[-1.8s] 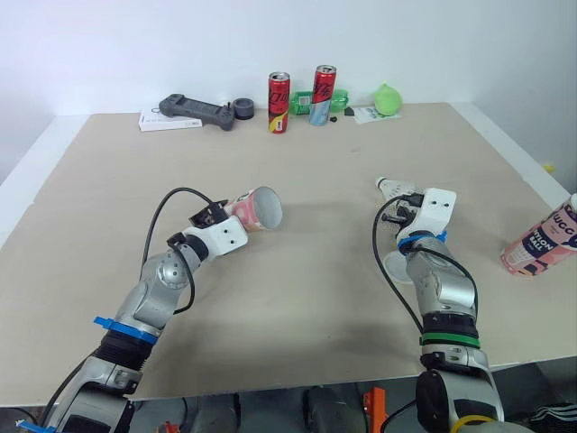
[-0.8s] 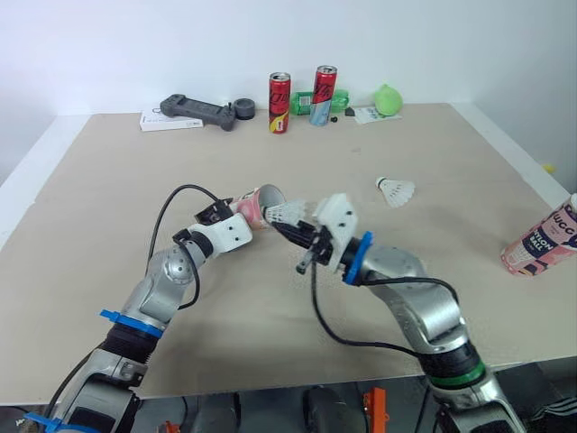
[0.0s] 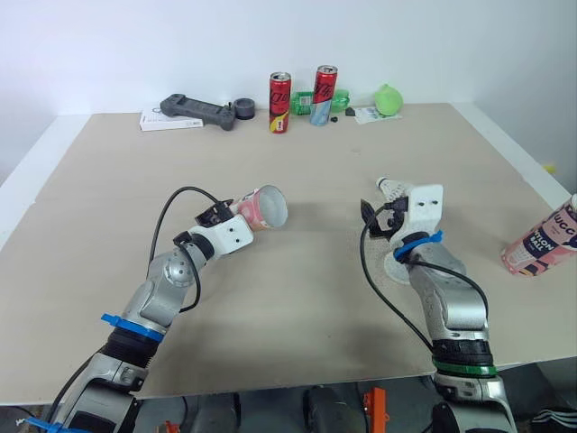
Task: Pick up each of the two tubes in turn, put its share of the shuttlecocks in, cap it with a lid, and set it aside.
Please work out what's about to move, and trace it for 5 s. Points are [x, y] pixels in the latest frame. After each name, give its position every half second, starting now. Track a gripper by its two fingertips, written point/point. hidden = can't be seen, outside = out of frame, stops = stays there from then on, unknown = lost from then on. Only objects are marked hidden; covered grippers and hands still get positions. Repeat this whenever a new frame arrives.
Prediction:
pink shuttlecock tube: [249, 213] [249, 213] [248, 213] [247, 213] [247, 212] [247, 211] [249, 212] [252, 210] [265, 216] [282, 228] [299, 240]
white shuttlecock: [396, 191] [396, 191] hidden [328, 171] [279, 204] [264, 206] hidden [270, 204] [277, 208] [289, 215] [300, 222]
left gripper: [230, 202]/[249, 230] [230, 202]/[249, 230] [230, 202]/[249, 230] [229, 202]/[248, 230] [229, 202]/[248, 230] [229, 201]/[248, 229] [232, 200]/[251, 230] [234, 199]/[253, 228] [247, 209]/[269, 235] [266, 226]/[295, 248] [285, 243]/[320, 261]
right gripper: [362, 198]/[411, 192] [363, 192]/[408, 190] [382, 187]/[388, 187] [321, 181]/[324, 177] [275, 215]/[278, 211] [281, 200]/[282, 196] [258, 213]/[259, 209] [276, 204]/[276, 199] [316, 211]/[317, 205] [358, 233]/[359, 228] [399, 255]/[402, 250]

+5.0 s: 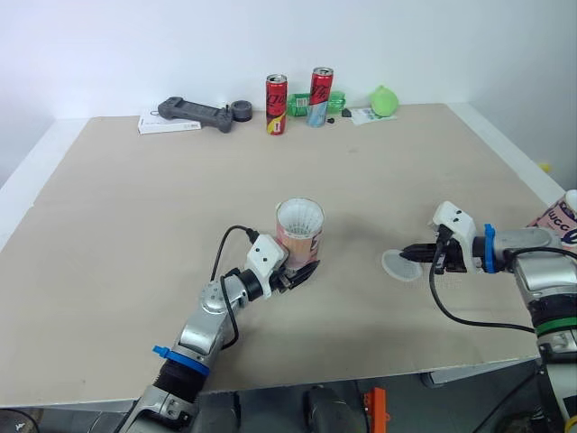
round white plastic lid: [402, 265] [343, 198] [308, 203] [307, 211] [305, 213] [305, 214] [305, 214] [306, 213] stops
right gripper: [399, 255]/[402, 250] [344, 180]/[347, 174] [303, 183]/[304, 177] [298, 193]/[298, 188] [295, 196]/[295, 190] [295, 198]/[294, 192] [293, 200]/[292, 194] [296, 199]/[295, 193] [299, 199]/[298, 192] stops

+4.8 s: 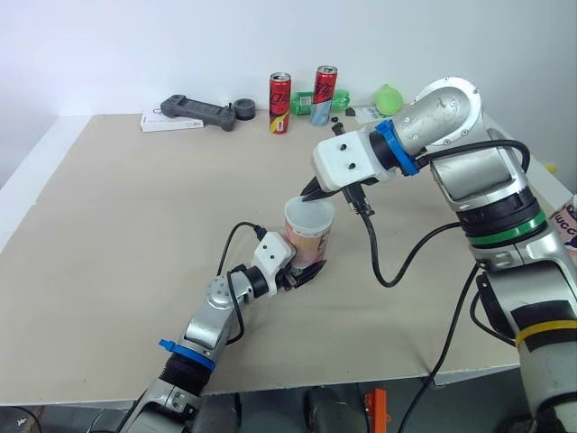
left gripper: [291, 241]/[327, 260] [291, 241]/[327, 260] [291, 241]/[327, 260] [291, 241]/[327, 260] [291, 241]/[327, 259] [291, 241]/[327, 259] [291, 241]/[327, 259] [291, 241]/[326, 260] [290, 243]/[326, 262] [287, 243]/[321, 270] [265, 244]/[296, 275]
right gripper: [302, 201]/[300, 195] [300, 198]/[298, 191] [299, 194]/[298, 189] [302, 196]/[301, 190] [300, 201]/[298, 196] [297, 207]/[295, 202] [294, 216]/[292, 211] [294, 222]/[293, 217] [299, 222]/[298, 216] [321, 252]/[324, 229] [313, 267]/[325, 236]

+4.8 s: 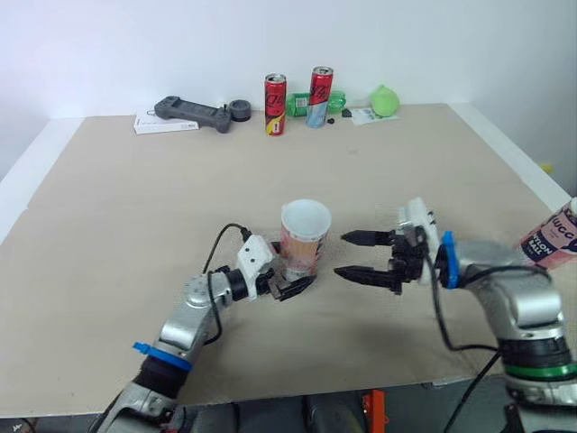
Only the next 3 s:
pink shuttlecock tube: [302, 243] [294, 236] [292, 234] [351, 202] [412, 188] [449, 200] [486, 211]
round white plastic lid: [306, 218] [296, 211] [294, 208] [362, 175] [432, 159] [473, 169] [515, 179]
left gripper: [286, 244]/[317, 275] [235, 245]/[263, 274] [213, 238]/[241, 266] [223, 224]/[252, 253] [246, 218]/[273, 249] [271, 218]/[297, 250] [297, 217]/[321, 252]
right gripper: [334, 270]/[340, 236] [282, 264]/[303, 235] [266, 261]/[291, 236] [321, 223]/[352, 207] [375, 205]/[412, 195] [409, 216]/[446, 210] [443, 227]/[481, 225]

